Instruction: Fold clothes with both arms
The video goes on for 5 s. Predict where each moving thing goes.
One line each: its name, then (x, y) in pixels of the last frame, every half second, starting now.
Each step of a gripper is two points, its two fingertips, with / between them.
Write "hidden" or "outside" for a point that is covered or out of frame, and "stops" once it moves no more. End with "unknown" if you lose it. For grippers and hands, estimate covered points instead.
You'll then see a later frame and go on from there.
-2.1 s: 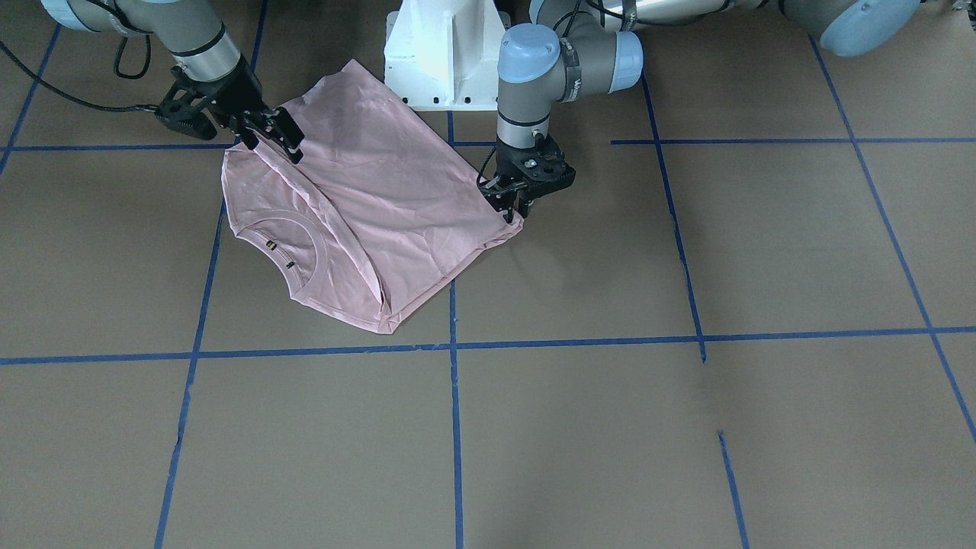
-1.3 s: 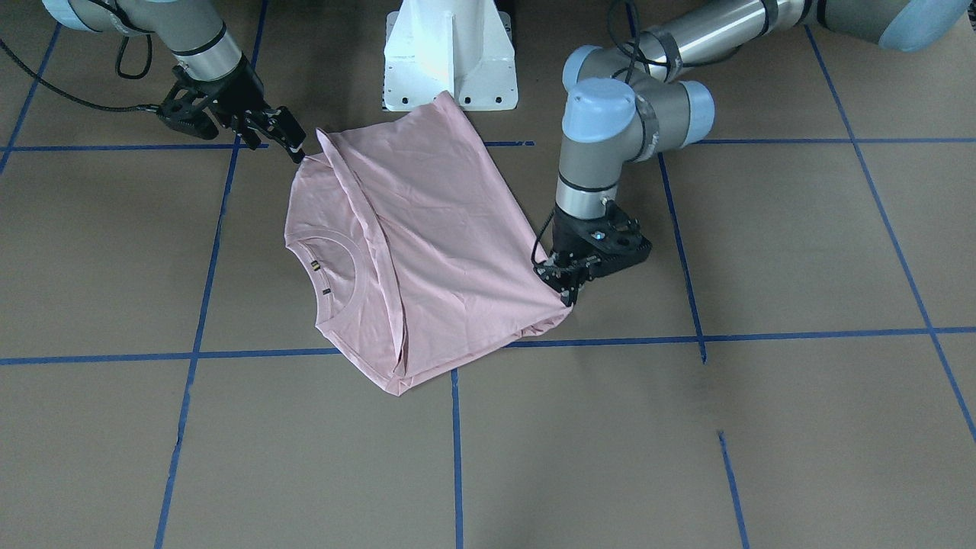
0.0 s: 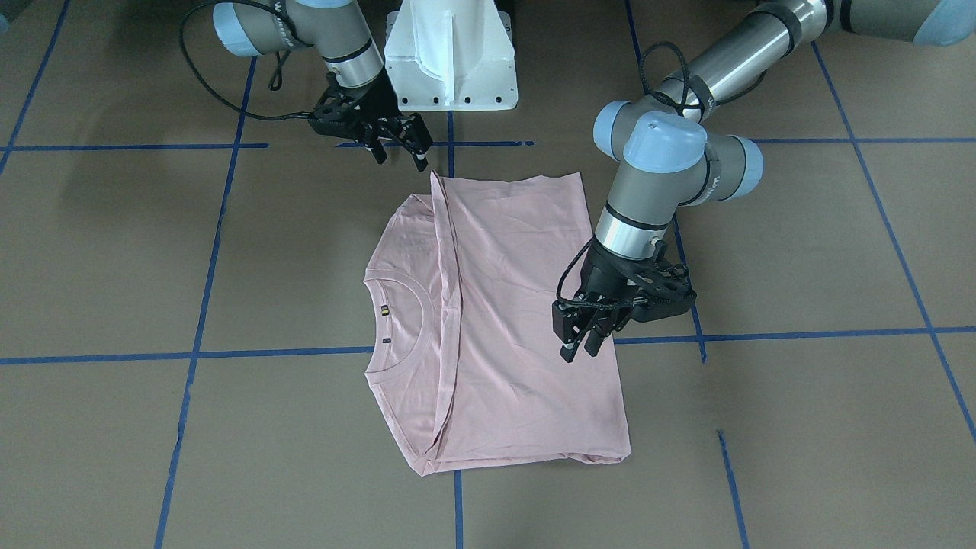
robot's left gripper: (589, 357)/(566, 362) (582, 347)/(559, 352) (582, 346)/(559, 352) (581, 346)/(559, 351) (581, 344)/(558, 349) (580, 343)/(557, 348) (563, 293)/(541, 299) (557, 198)/(536, 205) (569, 173)/(537, 191) (590, 170)/(554, 188) (587, 176)/(563, 189)
robot's right gripper: (423, 169)/(385, 163) (444, 185)/(410, 177) (453, 192)/(422, 184) (449, 200)/(424, 192) (445, 204)/(424, 197) (438, 200)/(437, 199) (441, 191)/(440, 190) stops

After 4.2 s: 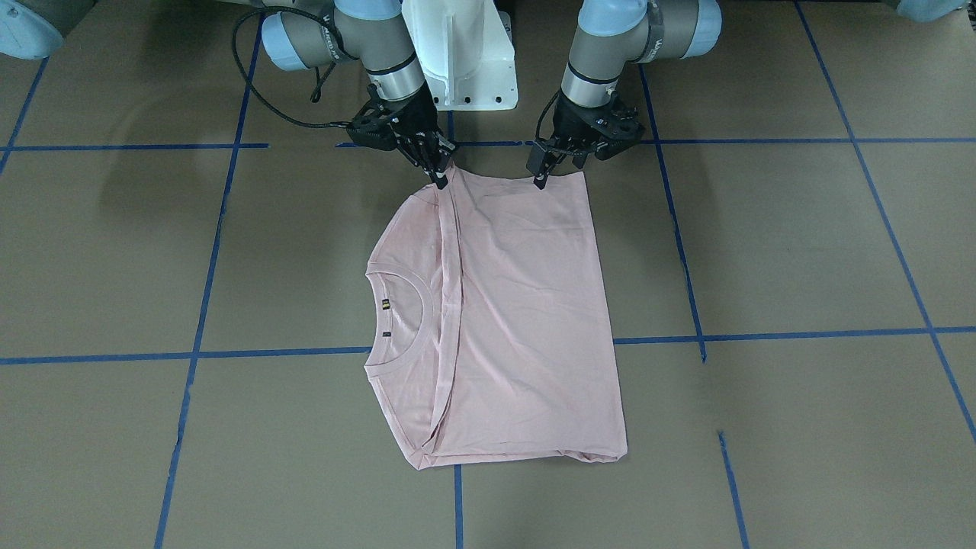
pink T-shirt: (499, 320) (499, 320) (499, 320) (499, 320) (499, 320) (492, 319) (485, 318) (477, 318) (474, 334) (472, 349) (471, 352)
robot's left gripper: (575, 170)/(539, 188) (592, 171)/(558, 189) (586, 176)/(563, 188) (583, 174)/(563, 185) (570, 177)/(569, 177) (558, 145)/(558, 145) (546, 152)/(545, 152) (569, 263)/(568, 264) (590, 332)/(588, 333) (656, 419)/(641, 426) (677, 384)/(629, 394)
robot's right gripper: (443, 187)/(442, 187) (443, 187)/(442, 187) (442, 187)/(441, 187) (442, 187)/(441, 187) (442, 188)/(441, 188) (429, 164)/(428, 164) (411, 160)/(410, 160) (431, 271)/(430, 270) (435, 367)/(434, 366) (419, 465)/(395, 444) (372, 489)/(325, 453)

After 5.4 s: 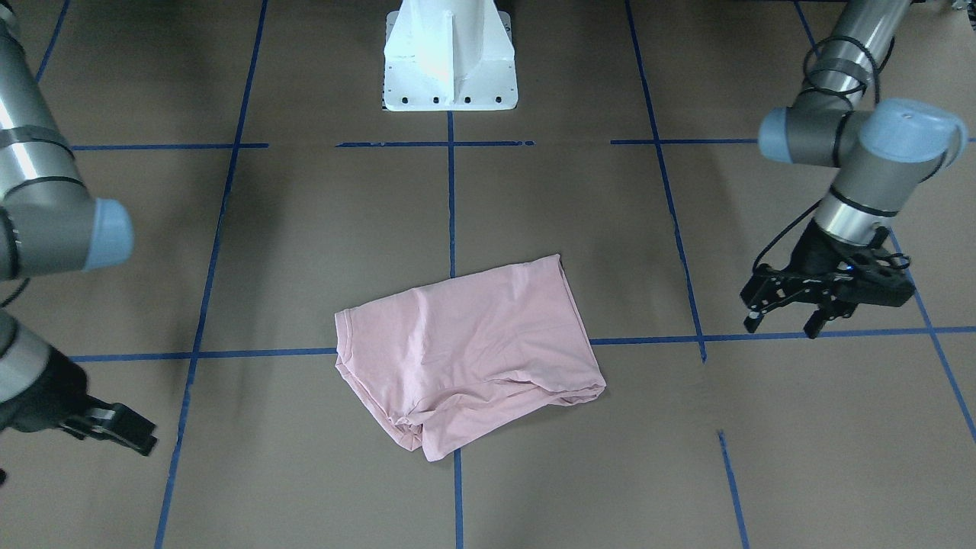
robot's left gripper: (802, 340)/(746, 335) outside/(929, 285) outside outside outside outside outside outside outside outside outside
robot's right gripper: (161, 451)/(102, 437) outside outside outside outside outside outside outside stops

